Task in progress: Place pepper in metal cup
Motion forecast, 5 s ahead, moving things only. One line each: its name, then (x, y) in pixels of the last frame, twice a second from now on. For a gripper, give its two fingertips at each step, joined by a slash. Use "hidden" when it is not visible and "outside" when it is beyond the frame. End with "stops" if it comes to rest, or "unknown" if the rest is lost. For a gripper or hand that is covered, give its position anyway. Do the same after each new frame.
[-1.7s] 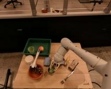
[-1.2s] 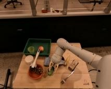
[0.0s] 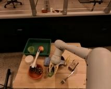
robot's right gripper: (51, 75)/(50, 74) (53, 74)/(49, 73) (57, 75)/(46, 69) (58, 75)/(46, 68) stops

